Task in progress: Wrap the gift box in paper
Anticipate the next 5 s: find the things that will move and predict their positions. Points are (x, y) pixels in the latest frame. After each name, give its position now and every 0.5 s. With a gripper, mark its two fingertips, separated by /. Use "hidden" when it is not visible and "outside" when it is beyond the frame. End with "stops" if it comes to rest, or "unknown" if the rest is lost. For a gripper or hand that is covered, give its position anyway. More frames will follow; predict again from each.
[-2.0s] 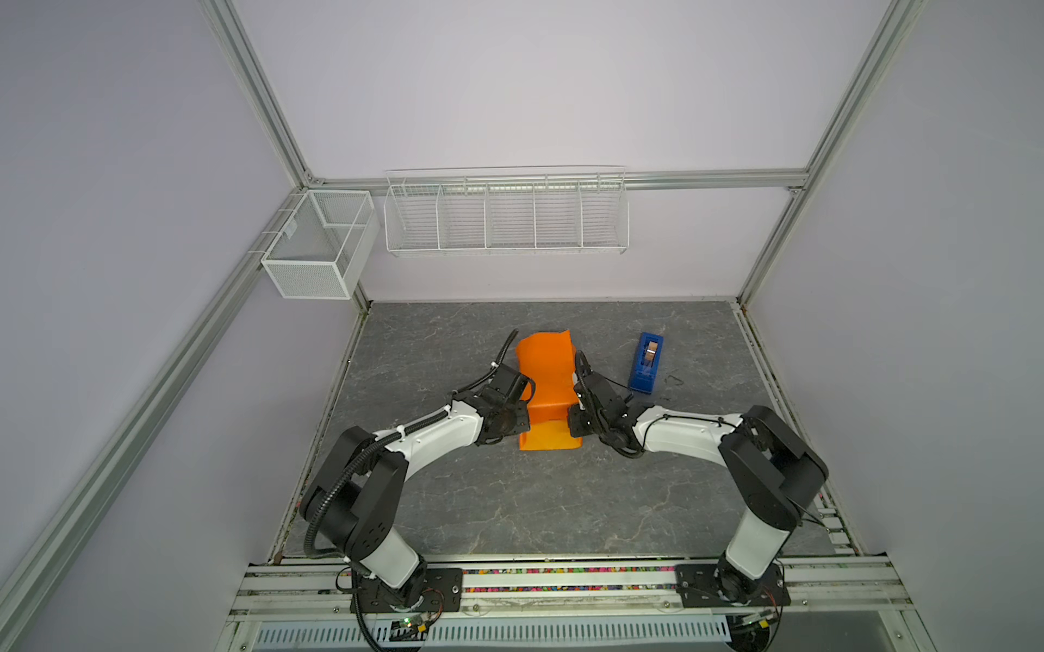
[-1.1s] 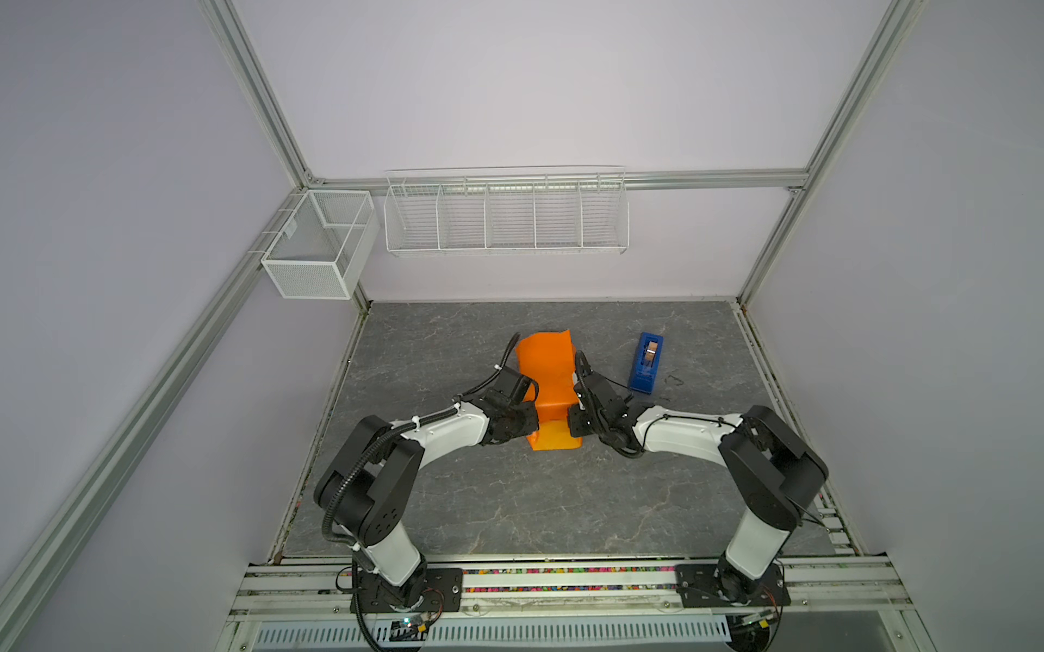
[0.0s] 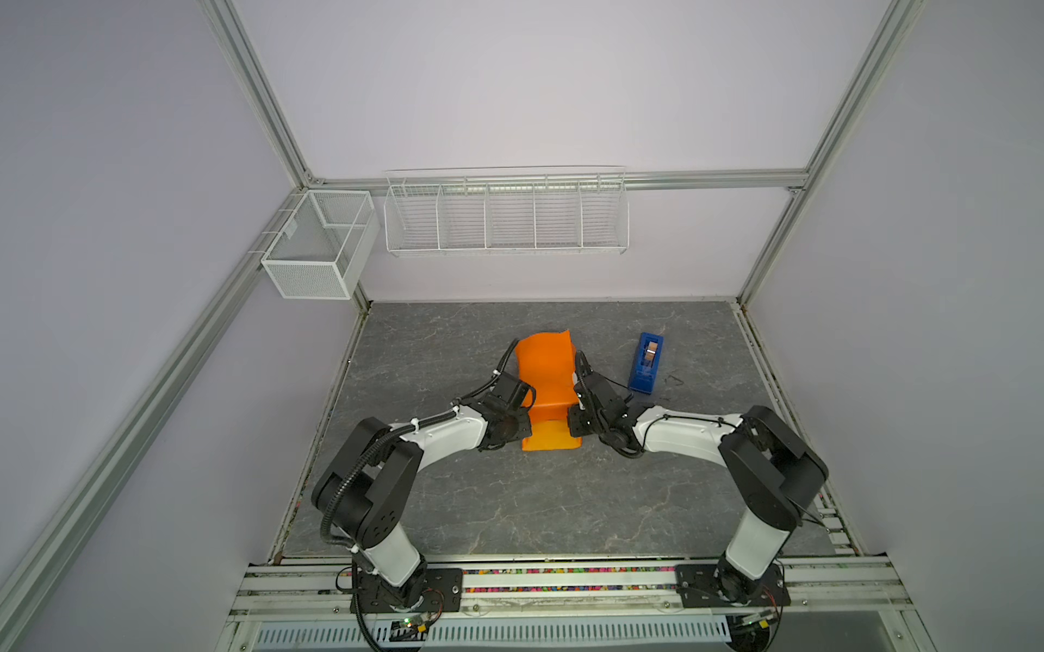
robot's left gripper: (516, 428)/(520, 427) (523, 425)/(527, 424) (531, 422)/(535, 421) (537, 422)/(541, 420) stops
robot's right gripper: (570, 414)/(577, 413) (571, 414)/(577, 413) (571, 414)/(577, 413) (570, 414)/(577, 413) (570, 414)/(577, 413) (570, 414)/(577, 413) (570, 414)/(577, 413) (571, 416)/(580, 415) (591, 424)/(597, 424) (575, 425)/(578, 425) (561, 416)/(565, 416)

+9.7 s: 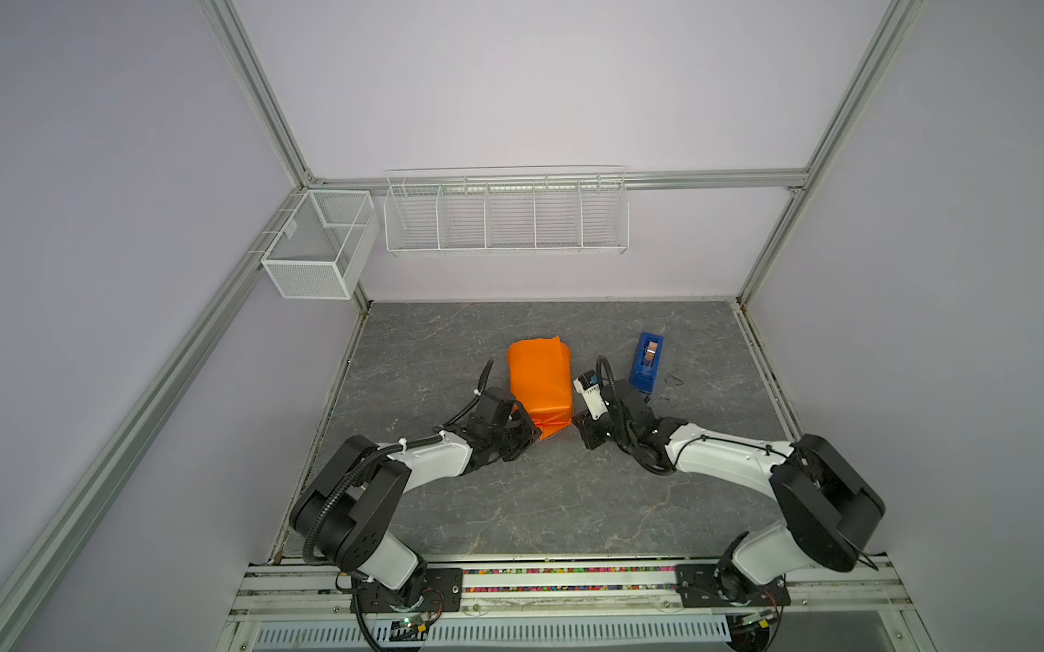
gift box in orange paper: (542, 385) (541, 385) (539, 385) (538, 385) (537, 385) (537, 385) (537, 392) (540, 401) (540, 401) (540, 401) (548, 409)
robot's left gripper: (539, 433)/(540, 432) (538, 436)/(539, 434) (538, 435)/(539, 434) (537, 435)/(538, 434) (536, 435)/(537, 434) (535, 435)/(536, 433) (523, 420)/(527, 416) (536, 420)/(537, 419) (533, 421)/(534, 420) (526, 419)/(530, 418) (508, 397)/(524, 399)
robot's right gripper: (572, 420)/(577, 418) (561, 420)/(563, 419) (558, 419)/(563, 415) (551, 444)/(558, 427) (542, 441)/(547, 426) (543, 433)/(544, 429) (542, 447)/(542, 445) (548, 452)/(549, 450) (550, 442)/(551, 440) (552, 441)/(552, 439) (562, 450)/(562, 448)

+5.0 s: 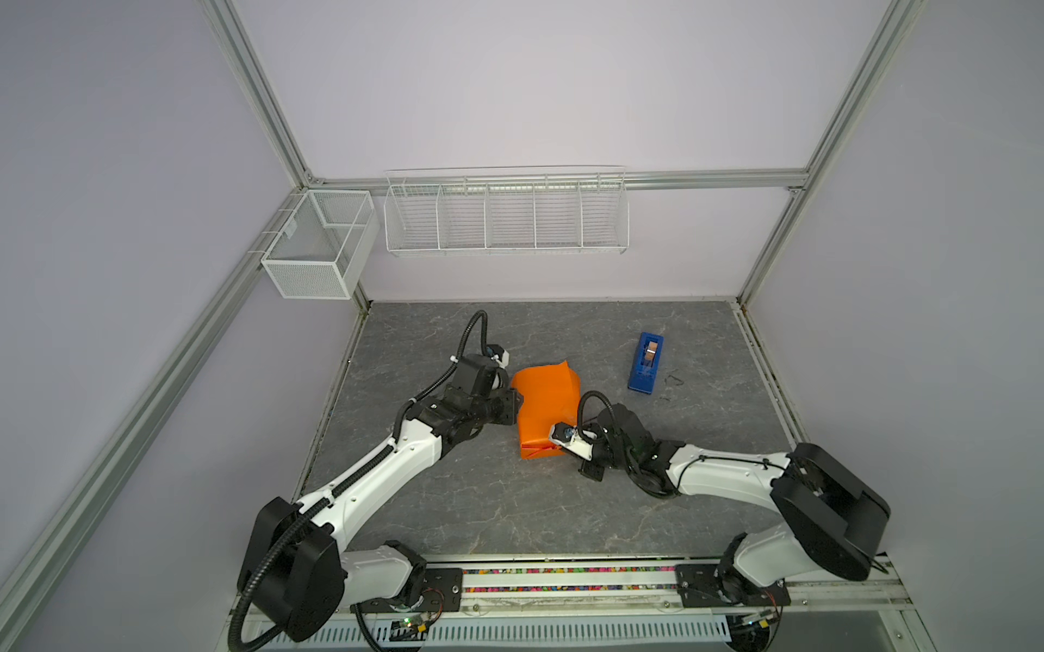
robot's left gripper: (506, 398)/(522, 399) (524, 414)/(544, 437) (539, 417)/(556, 449) (535, 425)/(551, 455) (536, 427)/(551, 457) (543, 424)/(557, 455) (545, 420)/(556, 441) stops
robot's right gripper: (561, 449)/(561, 448) (568, 445)/(568, 444) (568, 446)/(568, 444) (569, 445)/(570, 444) (570, 446)/(571, 444) (570, 447)/(570, 445) (569, 450)/(573, 440) (578, 455)/(579, 453) (565, 442)/(566, 440) (563, 436)/(564, 435) (580, 407)/(583, 403)

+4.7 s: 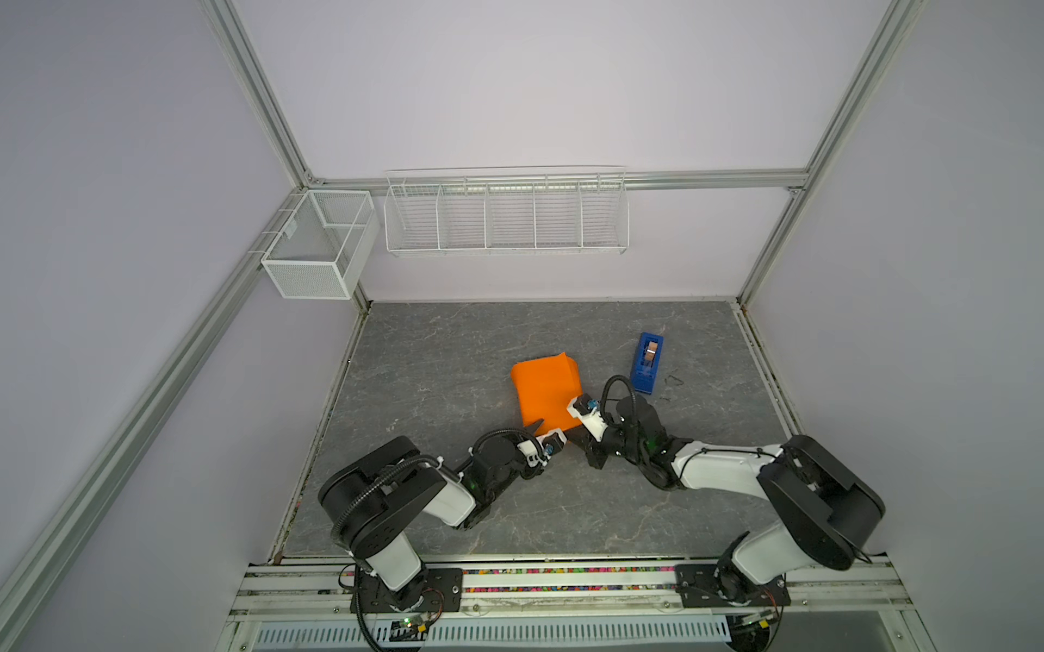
robot's right gripper: (564, 435)/(565, 434) (617, 372)/(624, 369) (653, 354)/(661, 362) (649, 362)/(652, 369) (642, 364)/(642, 365) (645, 361)/(645, 362) (634, 391)/(635, 392) (644, 402)/(644, 403) (645, 407)/(646, 408) (648, 411)/(649, 413) (653, 420)/(654, 421)

